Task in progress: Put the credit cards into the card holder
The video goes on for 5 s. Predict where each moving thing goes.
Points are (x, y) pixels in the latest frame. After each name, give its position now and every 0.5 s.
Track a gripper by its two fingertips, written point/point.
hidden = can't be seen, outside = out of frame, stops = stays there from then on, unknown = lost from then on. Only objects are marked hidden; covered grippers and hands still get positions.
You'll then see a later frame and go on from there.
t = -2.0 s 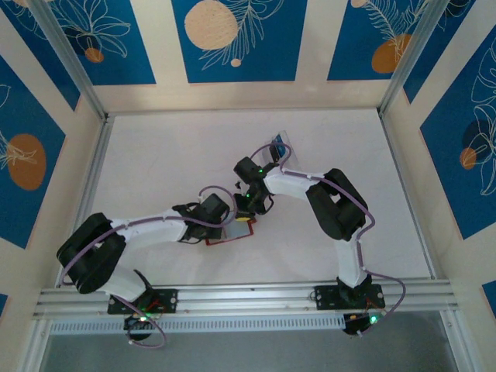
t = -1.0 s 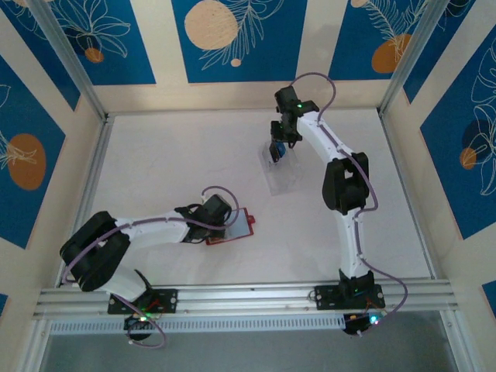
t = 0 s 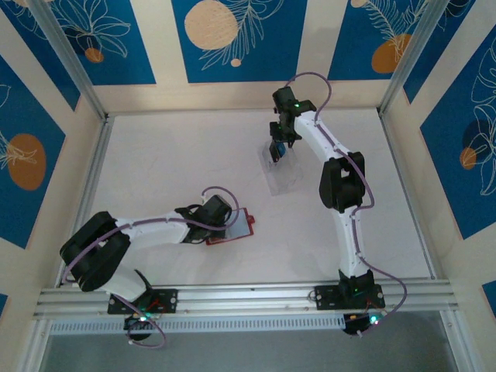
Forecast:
blue credit card: (280, 146) (279, 146) (278, 141) (263, 159) (240, 195) (225, 211) (223, 217) (223, 218) (224, 225) (222, 227) (221, 229)
robot's left gripper: (216, 226)/(218, 226) (216, 226)/(218, 226) (215, 227)/(218, 227) (209, 232)/(212, 232) (208, 233)/(211, 233) (208, 233)/(211, 233) (208, 233)/(211, 233) (208, 233)/(211, 233) (208, 233)/(211, 233) (197, 233)/(202, 233) (190, 242)/(192, 242)
robot's right gripper: (277, 139)/(283, 139) (279, 140)/(281, 140) (279, 137)/(280, 137) (265, 140)/(265, 140) (242, 192)/(243, 192) (224, 203)/(225, 203) (224, 208)/(225, 208) (223, 209)/(223, 209) (225, 216)/(225, 216) (224, 221)/(224, 221) (224, 221)/(224, 221)

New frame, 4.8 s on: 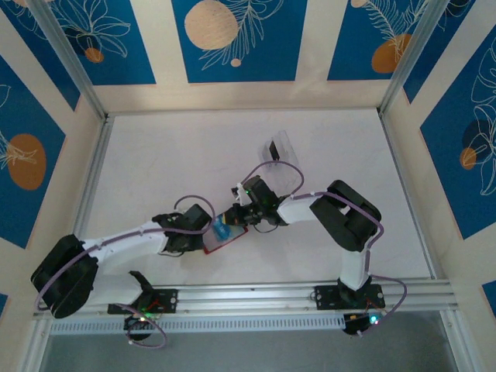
red card holder: (221, 231) (221, 232) (221, 234) (220, 236) (220, 240) stops
blue credit card: (222, 228) (221, 232) (219, 235) (215, 239) (212, 243) (212, 243) (214, 243) (210, 244) stops
robot's right gripper: (224, 221)/(224, 221) (224, 223)/(225, 223) (223, 227)/(224, 227) (217, 231)/(217, 231) (212, 235)/(215, 235) (220, 237)/(224, 236) (223, 237)/(223, 237) (219, 240)/(219, 240) (218, 240)/(219, 240) (234, 224)/(235, 224) (228, 230)/(229, 230)

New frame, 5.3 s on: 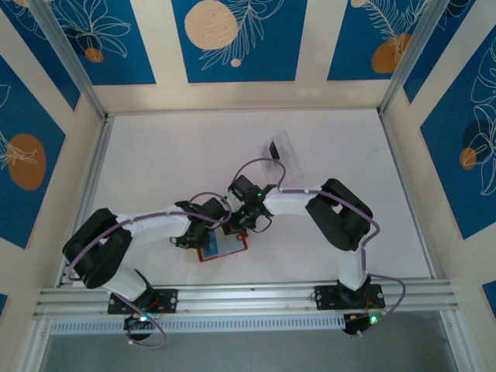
robot's left gripper: (192, 242)/(194, 242) (191, 242)/(195, 242) (193, 237)/(202, 237) (191, 230)/(202, 231) (195, 230)/(206, 230) (203, 231)/(208, 231) (209, 229)/(214, 230) (218, 231)/(223, 231) (217, 233)/(221, 234) stops
robot's right gripper: (224, 234)/(225, 234) (215, 236)/(217, 236) (211, 237)/(215, 237) (211, 233)/(215, 233) (219, 213)/(223, 212) (221, 239)/(222, 239) (225, 230)/(226, 230) (241, 240)/(242, 240) (244, 241)/(244, 241) (244, 239)/(244, 239) (251, 203)/(256, 203)

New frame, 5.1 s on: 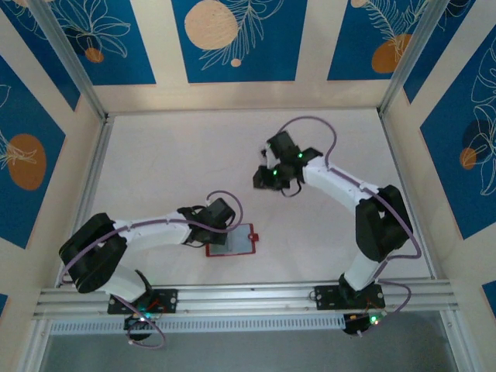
black credit card: hidden (274, 152) (274, 152) (274, 152) (273, 152) (267, 146) (256, 171) (244, 204) (239, 230) (234, 228) (231, 229)
robot's right gripper: (255, 186)/(261, 187) (269, 144)/(276, 143) (272, 145)/(279, 144) (271, 147)/(275, 146) (272, 148)/(272, 148) (268, 131)/(269, 131) (252, 181)/(252, 181) (242, 200)/(243, 200) (237, 223)/(237, 223) (233, 221)/(233, 221) (231, 222)/(232, 222)

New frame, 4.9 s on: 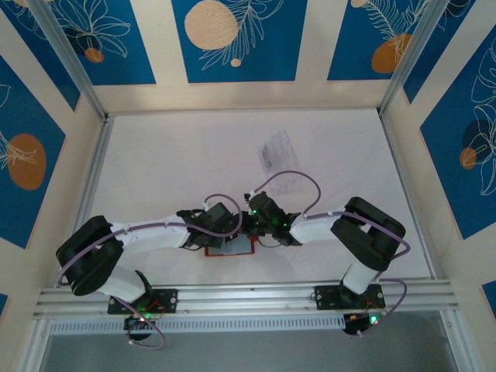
black credit card: (231, 229) (232, 232) (235, 238) (236, 242) (235, 243) (236, 243) (236, 244) (237, 246) stops
robot's right gripper: (232, 222)/(232, 222) (233, 224)/(234, 224) (235, 231)/(236, 231) (238, 235)/(239, 235) (236, 235)/(236, 235) (236, 235)/(236, 235) (236, 236)/(237, 236) (237, 238)/(238, 238) stops

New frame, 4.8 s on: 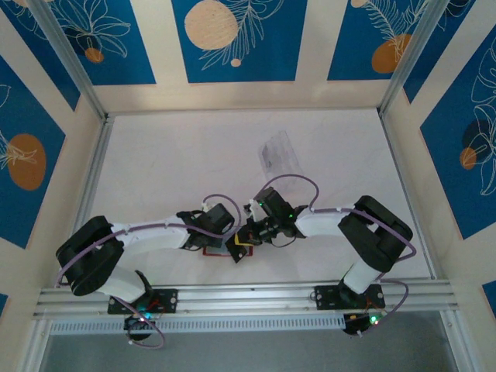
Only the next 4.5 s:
black credit card: (236, 250) (236, 250) (236, 250) (236, 250) (236, 251) (235, 250) (231, 244) (227, 240) stops
robot's right gripper: (236, 242)/(237, 242) (237, 242)/(238, 242) (236, 242)/(236, 242) (236, 243)/(236, 243) (236, 243)/(237, 243) (234, 243)/(235, 243) (232, 235)/(232, 235) stops

